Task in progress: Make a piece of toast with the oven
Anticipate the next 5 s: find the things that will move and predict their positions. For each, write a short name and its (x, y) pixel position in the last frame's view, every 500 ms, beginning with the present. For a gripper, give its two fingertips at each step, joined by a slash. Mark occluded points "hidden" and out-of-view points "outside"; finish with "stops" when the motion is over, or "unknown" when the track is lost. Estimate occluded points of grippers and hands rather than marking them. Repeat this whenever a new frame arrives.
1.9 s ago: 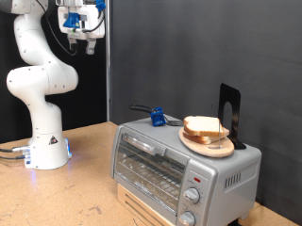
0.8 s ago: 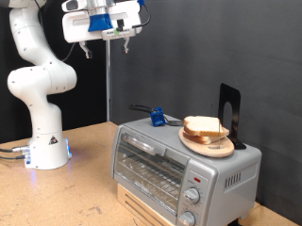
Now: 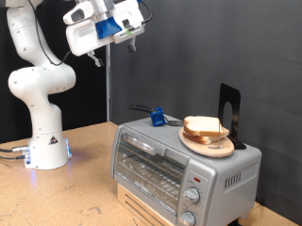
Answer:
glass oven door with handle: (148, 170) (148, 170) (148, 170) (148, 170) (148, 170) (148, 170) (147, 171) (144, 172) (139, 176) (132, 183) (125, 192)
gripper: (102, 64)/(130, 53) (104, 70)/(128, 56) (106, 96)/(131, 82) (106, 105)/(131, 91) (103, 120)/(128, 107) (106, 141)/(132, 129) (108, 149)/(133, 136) (99, 152)/(125, 140) (89, 163)/(118, 151) (84, 174)/(115, 162) (71, 187)/(104, 177)

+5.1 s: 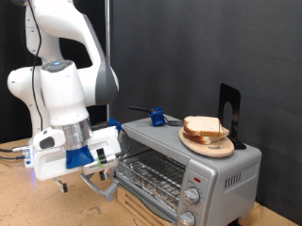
glass oven door with handle: (124, 194) (117, 212) stops
gripper: (68, 189)/(101, 179) (60, 199)/(94, 191) (50, 206)/(85, 198) (42, 205)/(77, 195) (78, 169)/(103, 146) (82, 151)/(107, 128) (115, 126)/(131, 102) (123, 115)/(137, 95) (145, 96)/(144, 82) (149, 79)/(148, 71) (145, 72)/(145, 65)

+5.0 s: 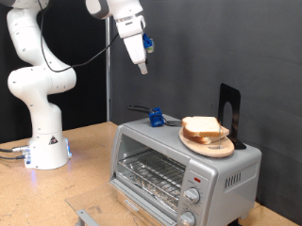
spatula with blue grip block: (160, 118) (160, 118) (160, 118) (160, 118) (160, 118) (160, 117) (161, 114) (164, 106) (161, 104) (149, 104) (129, 112)
gripper: (145, 72)/(145, 65) (150, 85)/(148, 80) (152, 103)/(151, 96) (153, 115)/(152, 108) (155, 122)/(155, 113) (157, 122)/(156, 115) (158, 120)/(158, 115) (159, 108)/(158, 104) (158, 109)/(159, 104) (142, 108)/(145, 104) (120, 116)/(126, 112)

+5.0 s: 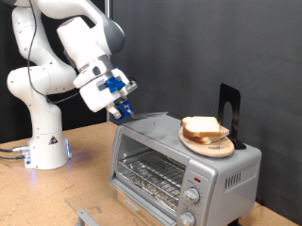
spatula with blue grip block: (129, 112) (123, 113) (126, 111) (132, 108) (138, 107) (143, 106) (148, 108) (154, 113) (160, 116) (166, 118) (170, 119)
gripper: (120, 116)/(126, 112) (114, 118)/(120, 113) (118, 115)/(122, 111) (127, 113)/(131, 108) (137, 115)/(140, 111) (140, 110)/(143, 107) (140, 109)/(144, 106) (147, 117)/(152, 112) (154, 120)/(158, 115) (160, 122)/(164, 118) (164, 123)/(168, 118)

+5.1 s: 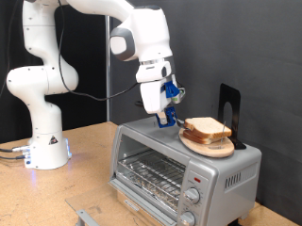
spatula with blue grip block: (171, 119) (175, 121) (173, 113) (171, 106) (166, 102) (149, 110) (134, 112) (119, 111) (106, 121) (95, 140) (84, 159)
slice of white bread: (208, 128) (209, 127) (207, 118) (205, 109) (200, 105) (181, 113) (164, 114) (148, 112) (135, 124) (124, 145) (113, 165)
gripper: (165, 123)/(169, 118) (170, 126)/(173, 121) (168, 123)/(171, 118) (166, 111)/(169, 107) (160, 106)/(164, 101) (144, 116)/(148, 110) (124, 120)/(129, 114) (109, 117)/(114, 111) (104, 118)/(110, 112) (87, 137)/(93, 130) (77, 164)/(84, 157)

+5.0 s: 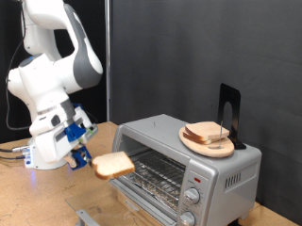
spatula with blue grip block: (84, 159) (87, 166) (94, 169) (104, 167) (113, 166) (123, 164) (126, 162) (116, 164) (116, 161) (121, 159) (124, 158)
slice of white bread: (113, 165) (117, 170) (126, 173) (135, 173) (144, 173) (153, 173) (164, 171) (163, 172) (165, 171) (169, 169) (171, 168)
gripper: (77, 164)/(84, 157) (79, 171)/(85, 164) (88, 173)/(89, 166) (99, 176)/(98, 170) (110, 170)/(107, 165) (117, 167)/(115, 163) (123, 166)/(120, 161) (110, 167)/(108, 162) (111, 165)/(109, 160) (118, 163)/(116, 159) (118, 161)/(116, 156)

